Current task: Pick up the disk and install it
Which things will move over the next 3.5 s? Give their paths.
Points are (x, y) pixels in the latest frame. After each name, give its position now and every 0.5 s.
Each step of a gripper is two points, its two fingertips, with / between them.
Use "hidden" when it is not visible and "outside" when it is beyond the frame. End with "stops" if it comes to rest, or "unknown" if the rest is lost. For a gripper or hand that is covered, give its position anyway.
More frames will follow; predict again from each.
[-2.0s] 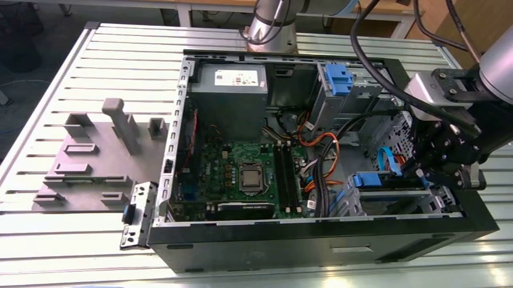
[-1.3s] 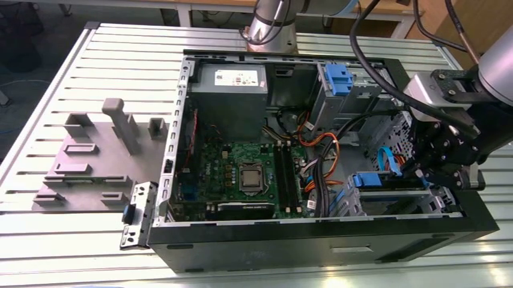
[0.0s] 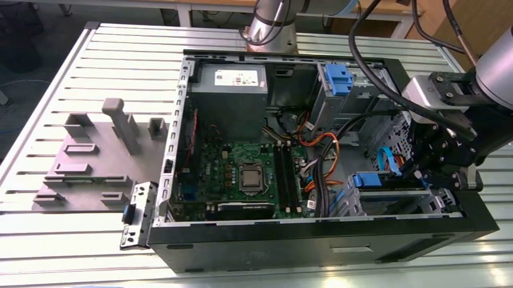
gripper: (409, 179)/(411, 183) (409, 179)/(410, 183) (407, 175)/(412, 187) (412, 170)/(417, 183) (415, 167)/(420, 180) stops

